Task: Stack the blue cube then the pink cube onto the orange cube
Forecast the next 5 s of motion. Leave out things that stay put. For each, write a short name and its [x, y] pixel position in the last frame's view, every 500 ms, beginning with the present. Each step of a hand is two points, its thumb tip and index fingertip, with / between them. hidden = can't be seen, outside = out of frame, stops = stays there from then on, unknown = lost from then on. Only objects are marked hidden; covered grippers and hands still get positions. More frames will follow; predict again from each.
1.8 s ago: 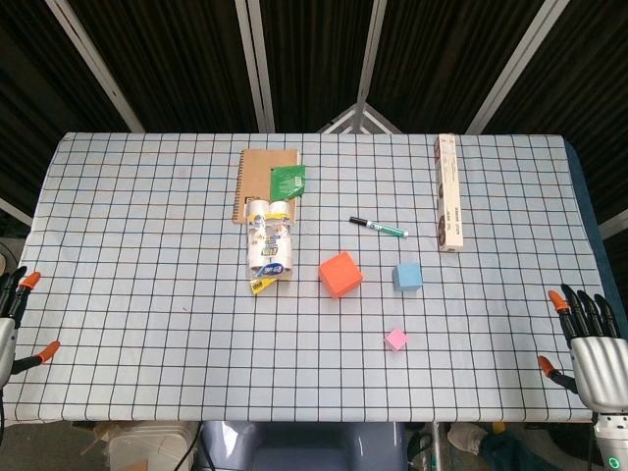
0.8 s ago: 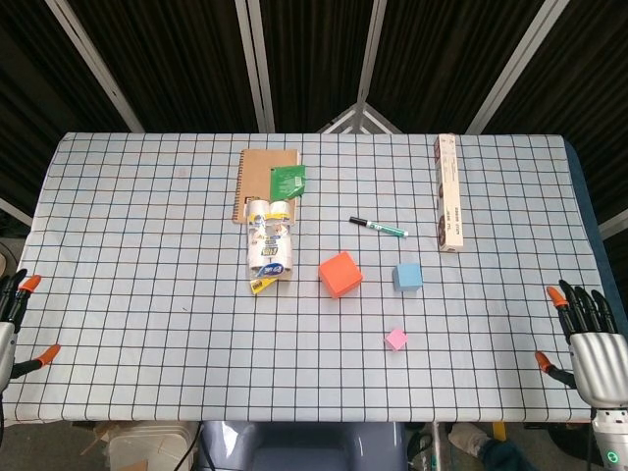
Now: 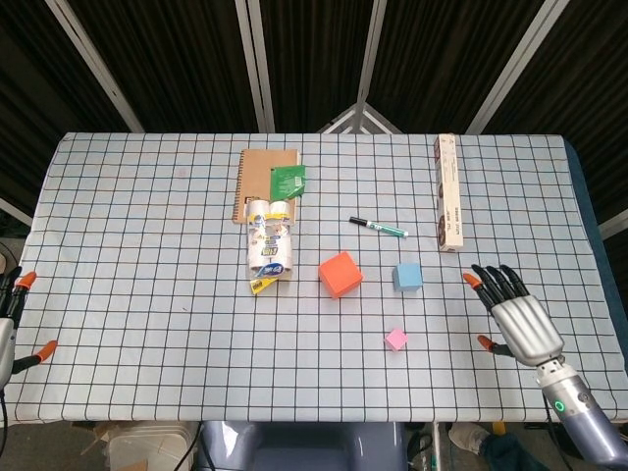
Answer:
blue cube: [407, 277] [407, 277] [407, 277] [407, 277] [407, 277] [407, 277] [409, 275] [410, 272] [402, 262] [368, 265] [345, 267]
left hand: [55, 341]/[34, 274] [47, 337]/[21, 268] [42, 332]/[15, 264] [38, 330]/[8, 261] [38, 330]/[9, 261] [38, 329]/[9, 261] [39, 330]/[10, 261] stops
right hand: [479, 337]/[464, 275] [446, 307]/[432, 245] [421, 302]/[408, 250] [409, 292]/[400, 248] [410, 294]/[403, 254] [408, 289]/[404, 260] [411, 286]/[408, 259] [413, 283]/[410, 257] [406, 274]/[400, 247] [374, 278]/[361, 250] [354, 280]/[337, 252]

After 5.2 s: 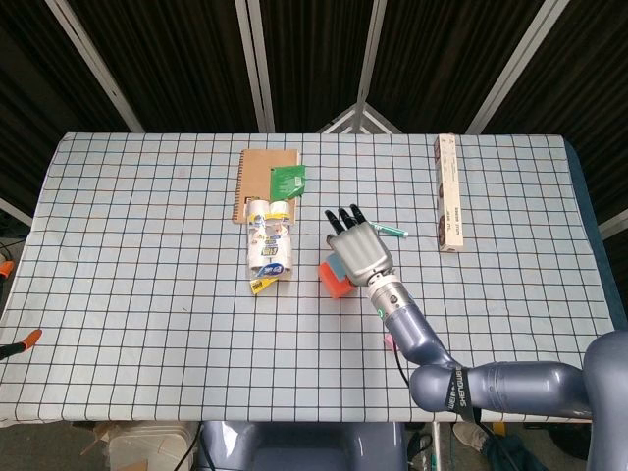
right hand: [350, 280]/[334, 251] [348, 283]/[331, 255] [347, 283]/[329, 256] [346, 284]/[327, 257] [345, 284]/[326, 256] [344, 284]/[326, 256] [344, 284]/[326, 256] [345, 284]/[325, 253] [351, 285]/[324, 245] [368, 288]/[335, 232] [399, 300]/[371, 247]

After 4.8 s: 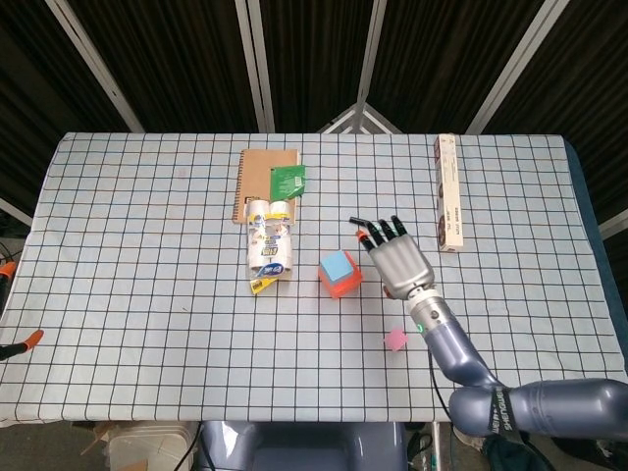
right hand: [385, 289]/[357, 234] [421, 316]/[393, 266] [433, 344]/[405, 303] [423, 356]/[398, 320] [414, 357]/[391, 325] [407, 359]/[384, 329] [402, 359]/[380, 330] [400, 358]/[378, 331] [401, 355]/[380, 329] [401, 354]/[382, 332] [400, 353]/[384, 334]

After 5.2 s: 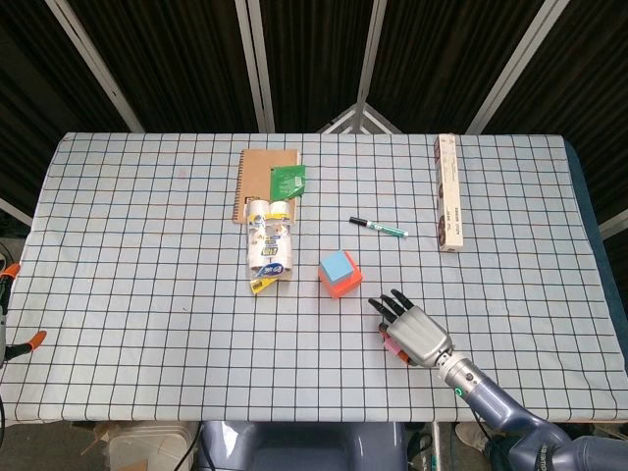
pink cube: [394, 343] [406, 322] [412, 287] [348, 273] hidden hidden [333, 258] stops
left hand: [45, 332]/[19, 265] [43, 332]/[16, 264] [44, 332]/[17, 263] [42, 330]/[16, 262] [37, 328]/[7, 259] [34, 326]/[2, 257] stops
right hand: [400, 353]/[385, 335] [412, 333]/[396, 312] [418, 296]/[402, 277] [355, 283]/[339, 263] [330, 262]/[314, 243] [341, 266]/[324, 246] [339, 269]/[322, 249] [337, 269]/[321, 248] [334, 270]/[320, 250] [335, 270]/[322, 250] [337, 269]/[325, 250]

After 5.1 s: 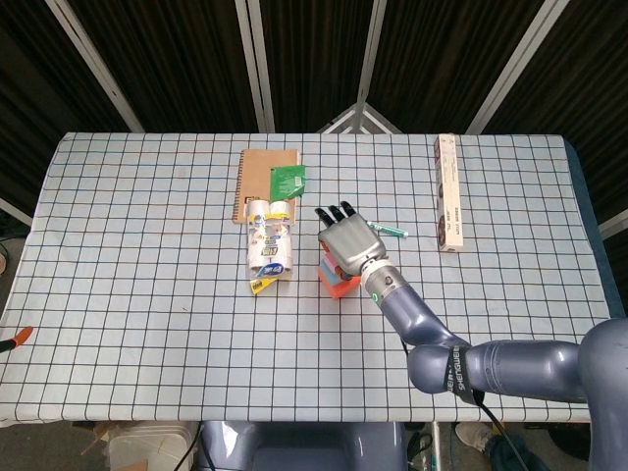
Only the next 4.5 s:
left hand: [31, 328]/[0, 258] [31, 327]/[0, 258] [30, 327]/[0, 258] [30, 327]/[0, 258] [30, 327]/[0, 258] [30, 327]/[0, 258] [30, 327]/[0, 258] [34, 329]/[2, 258] [37, 334]/[8, 265] [38, 336]/[9, 268]
right hand: [338, 269]/[326, 250] [338, 270]/[326, 252] [339, 270]/[327, 251] [341, 271]/[328, 252] [341, 272]/[325, 250] [343, 274]/[319, 236] [357, 279]/[326, 230] [402, 285]/[374, 229] [484, 332]/[470, 270] [529, 356]/[529, 292]

